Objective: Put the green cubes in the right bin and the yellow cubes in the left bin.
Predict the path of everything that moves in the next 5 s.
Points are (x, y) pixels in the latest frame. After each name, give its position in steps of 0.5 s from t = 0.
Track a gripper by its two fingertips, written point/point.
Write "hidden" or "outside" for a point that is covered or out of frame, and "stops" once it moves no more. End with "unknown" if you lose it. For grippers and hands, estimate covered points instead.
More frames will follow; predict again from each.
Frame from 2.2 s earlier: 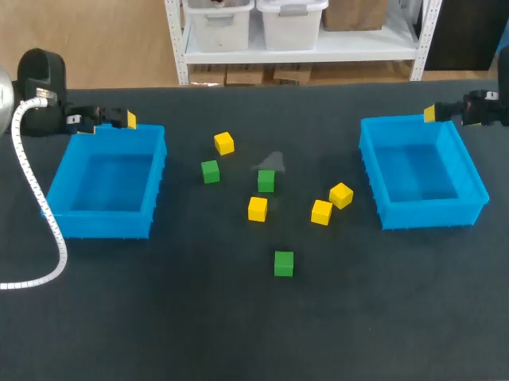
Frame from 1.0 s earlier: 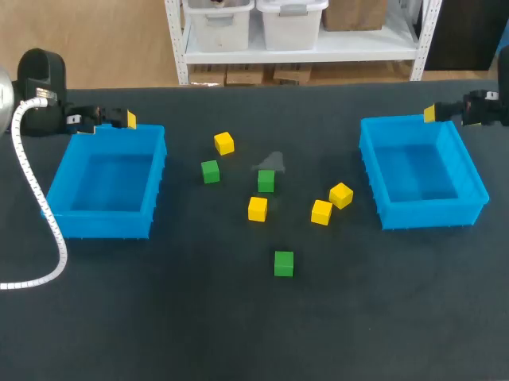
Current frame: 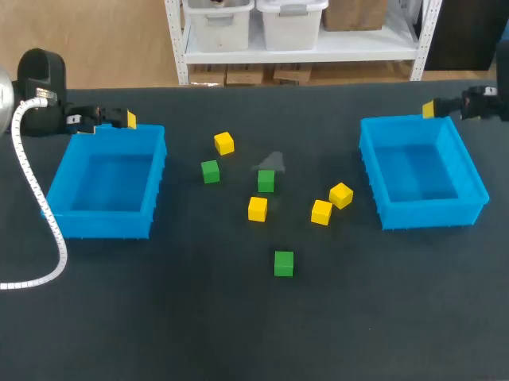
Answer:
green cube: (266, 181) (266, 181) (266, 181) (266, 181) (266, 181) (266, 181) (268, 180) (274, 166) (303, 122) (389, 113) (413, 179)
robot's right gripper: (426, 112)/(462, 113) (374, 94)/(409, 77) (316, 113)/(340, 86) (280, 151)/(297, 122) (273, 176)/(285, 144) (266, 188)/(280, 155) (262, 190)/(276, 159) (273, 179)/(278, 168) (296, 120)/(305, 110) (380, 119)/(394, 111) (392, 147)/(421, 134)

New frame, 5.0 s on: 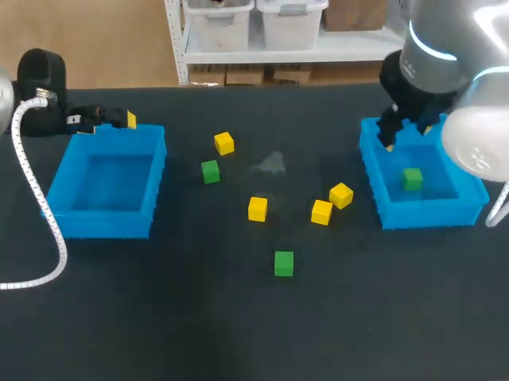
robot's right gripper: (392, 147)/(421, 134) (322, 141)/(354, 107) (305, 202)/(317, 160) (279, 260)/(289, 216) (278, 279)/(290, 236) (289, 277)/(293, 251) (310, 223)/(310, 223) (310, 234)/(310, 233) (290, 247)/(290, 246) (281, 245)/(282, 244) (288, 225)/(288, 225)

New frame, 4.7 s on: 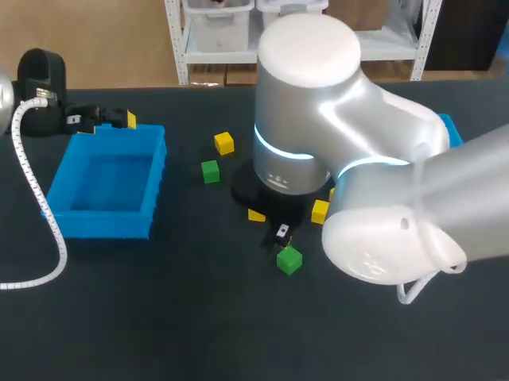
robot's right gripper: (282, 243)/(283, 243) (291, 224)/(291, 223) stops

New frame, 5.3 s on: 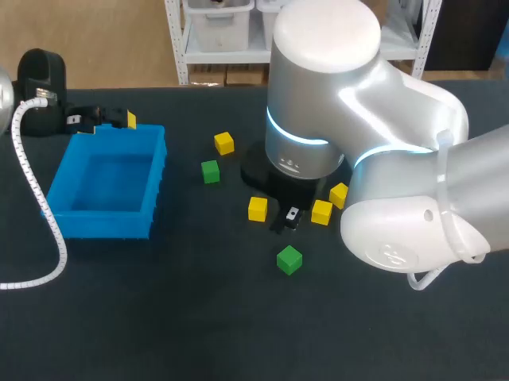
green cube: (289, 260) (289, 260) (289, 260) (289, 260) (289, 260) (289, 260) (289, 260) (290, 257) (321, 210) (359, 152) (424, 164)
robot's right gripper: (291, 224)/(291, 224) (284, 236)/(298, 212) (280, 245)/(302, 204) (280, 245)/(302, 204) (280, 254)/(301, 213) (276, 271)/(298, 232) (278, 280)/(301, 242) (285, 270)/(298, 250) (290, 212)/(299, 199) (353, 157)/(367, 146) (415, 170)/(431, 161)

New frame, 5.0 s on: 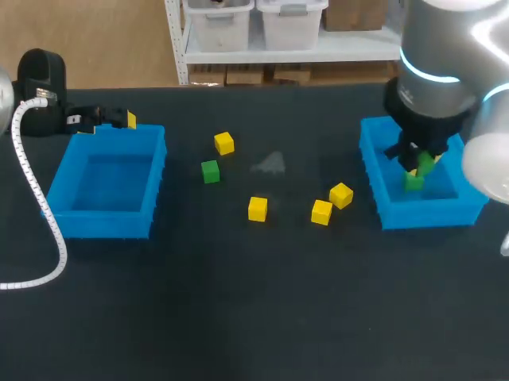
robot's right gripper: (415, 170)/(431, 161) (421, 165)/(437, 157) (405, 158)/(429, 141) (313, 123)/(343, 83) (225, 132)/(253, 94) (197, 167)/(223, 132) (196, 183)/(222, 151) (199, 184)/(225, 155) (205, 185)/(225, 163) (219, 160)/(228, 149) (251, 119)/(261, 107)

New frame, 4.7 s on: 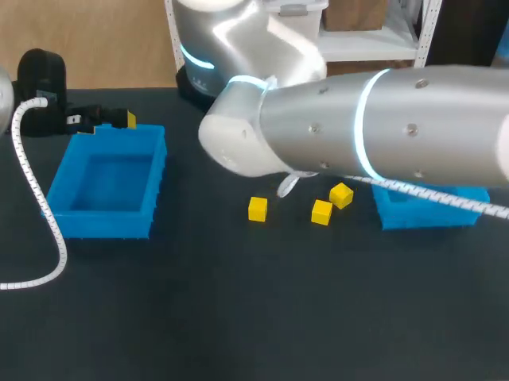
green cube: hidden hidden (378, 110) (426, 134) (418, 137) (405, 178) (398, 202) stops
robot's left gripper: (93, 129)/(131, 124) (93, 129)/(131, 124) (93, 129)/(131, 124) (93, 129)/(131, 124) (93, 129)/(131, 124) (93, 129)/(131, 124) (93, 129)/(131, 124) (98, 92)/(134, 104) (160, 78)/(186, 106) (193, 89)/(215, 117) (211, 120)/(227, 148)
robot's right gripper: (224, 143)/(233, 131) (280, 109)/(291, 97) (371, 121)/(387, 112) (418, 143)/(433, 139) (410, 146)/(426, 142) (390, 150)/(429, 136) stops

